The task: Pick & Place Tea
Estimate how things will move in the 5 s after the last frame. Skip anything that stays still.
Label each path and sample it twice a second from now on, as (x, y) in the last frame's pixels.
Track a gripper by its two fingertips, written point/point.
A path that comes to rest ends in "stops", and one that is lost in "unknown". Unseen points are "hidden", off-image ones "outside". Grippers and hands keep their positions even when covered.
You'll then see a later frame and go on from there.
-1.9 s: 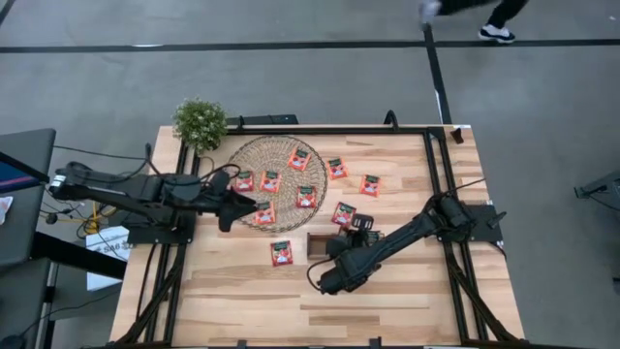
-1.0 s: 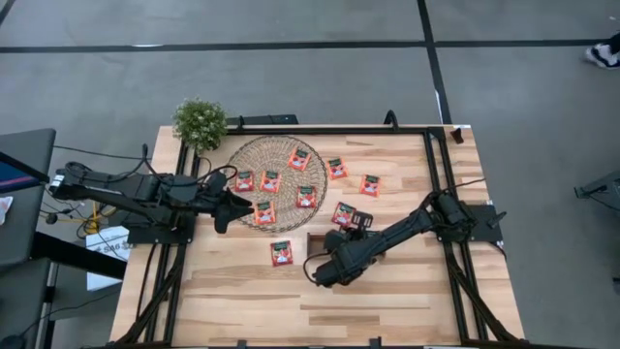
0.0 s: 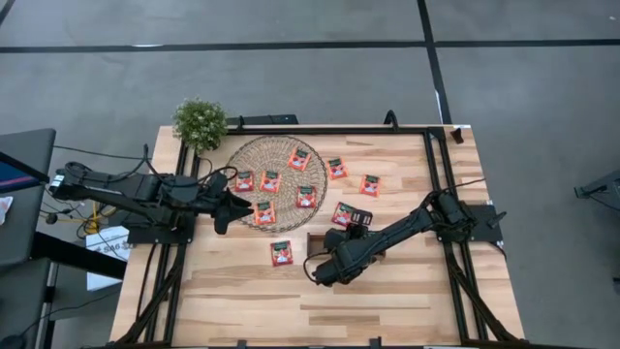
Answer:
robot's left gripper: (252, 205)/(254, 211) (253, 204)/(255, 210) (253, 201)/(255, 207) (252, 198)/(255, 203) (252, 196)/(255, 200) stops
robot's right gripper: (353, 231)/(355, 226) (342, 218)/(343, 214) (343, 185)/(344, 181) (348, 180)/(349, 173) (349, 195)/(350, 188) (339, 205)/(340, 197) (341, 205)/(342, 197) (338, 205)/(340, 197) (343, 209)/(345, 201) stops

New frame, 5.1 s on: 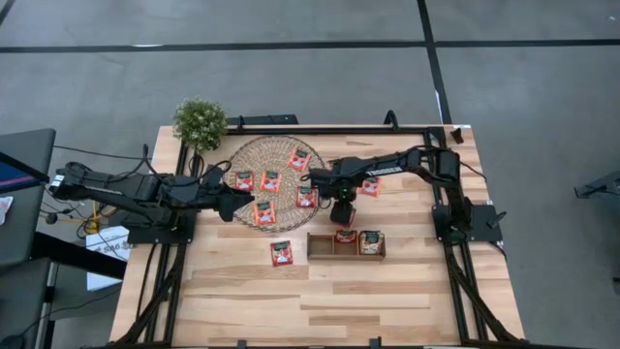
red tea bag: (344, 214) (347, 205) (349, 202) (350, 201) (353, 203) (351, 208) (349, 210) (351, 206) (354, 204) (356, 202) (351, 196)
robot's right gripper: (345, 205)/(347, 197) (348, 196)/(350, 189) (349, 193)/(349, 192) (349, 193)/(350, 192) (354, 196)/(356, 191) (353, 199)/(354, 193) (350, 200)/(353, 195) (354, 199)/(355, 195) (356, 195)/(356, 195) (357, 193)/(357, 193) (354, 184)/(354, 184)

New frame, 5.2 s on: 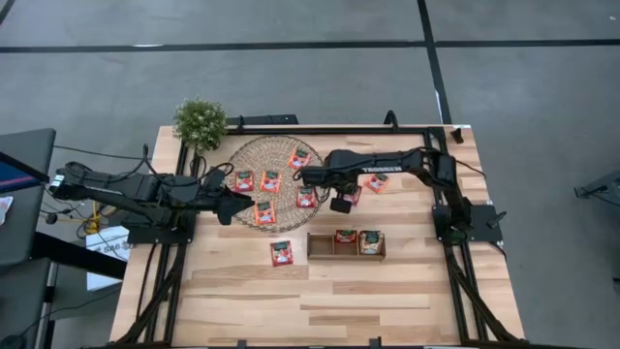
robot's left gripper: (252, 198)/(255, 202) (253, 201)/(255, 206) (253, 202)/(255, 207) (253, 204)/(255, 209) (253, 204)/(255, 209) (253, 204)/(255, 210) (253, 204)/(255, 210) (253, 204)/(255, 210) (253, 204)/(255, 210) (253, 204)/(255, 210) (254, 209)/(255, 216)
robot's right gripper: (350, 185)/(350, 185) (341, 197)/(341, 197) (342, 230)/(342, 230) (348, 232)/(348, 232) (346, 229)/(346, 229) (343, 228)/(343, 228) (344, 229)/(344, 229) (344, 229)/(344, 229) (345, 231)/(345, 225) (346, 228)/(346, 221) (358, 203)/(359, 198)

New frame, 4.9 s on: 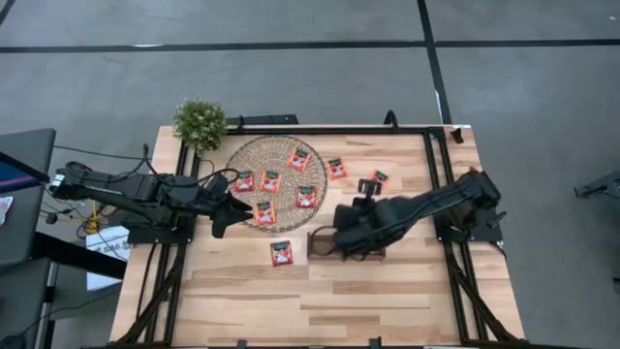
red tea bag: (281, 253) (281, 253) (281, 253) (281, 253) (281, 253) (281, 253) (281, 252) (280, 250) (280, 247) (286, 246) (298, 242)
robot's left gripper: (253, 209)/(254, 215) (272, 227)/(274, 235) (283, 237)/(285, 246) (282, 241)/(284, 251) (283, 235)/(286, 244) (282, 235)/(285, 244) (279, 238)/(282, 247) (274, 239)/(276, 247) (275, 242)/(275, 243) (284, 246)/(284, 246) (289, 232)/(289, 232)
robot's right gripper: (353, 211)/(354, 205) (385, 195)/(387, 190) (391, 198)/(393, 194) stops

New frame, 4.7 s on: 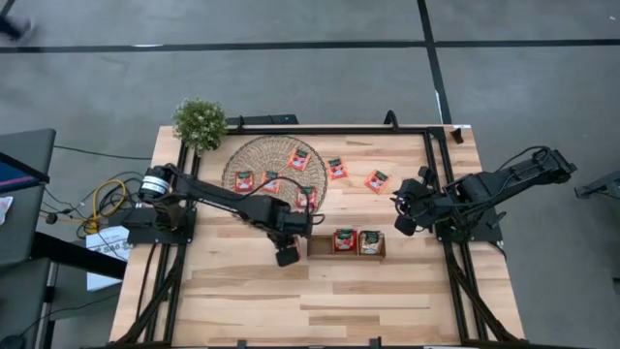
red tea bag: (290, 246) (303, 238) (316, 231) (329, 223) (333, 221) (336, 218) (337, 215) (336, 214) (336, 213) (336, 214) (340, 228)
robot's left gripper: (287, 242)/(287, 242) (299, 227)/(299, 227) (320, 217)/(320, 217) (323, 212)/(323, 212) (322, 211)/(322, 211) (329, 211)/(329, 211) (330, 209)/(330, 209) (330, 210)/(330, 210) (326, 210)/(327, 212) (295, 196)/(298, 206) (265, 204)/(270, 213)
robot's right gripper: (391, 199)/(393, 194) (391, 199)/(393, 194) (367, 211)/(368, 206) (343, 224)/(343, 210) (335, 219)/(334, 204) (333, 213)/(334, 199) (331, 211)/(332, 204) (331, 209)/(331, 209) (332, 207)/(332, 207) (334, 207)/(334, 207) (343, 224)/(343, 224)

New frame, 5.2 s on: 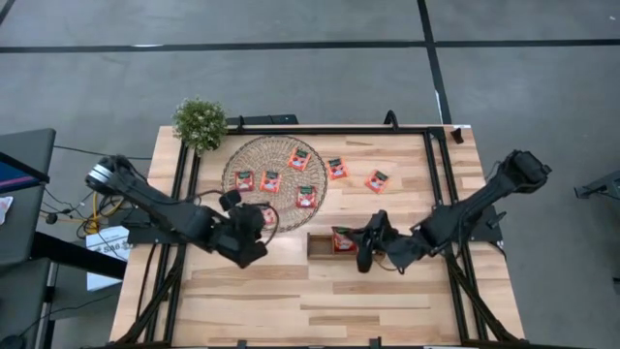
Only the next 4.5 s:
robot's right gripper: (344, 232)/(344, 232) (341, 234)/(341, 234) (341, 232)/(341, 232) (340, 233)/(343, 231) (338, 231)/(342, 227) (336, 222)/(337, 222) (340, 226)/(340, 226) (337, 228)/(337, 228) (319, 206)/(319, 206) (317, 187)/(317, 180)

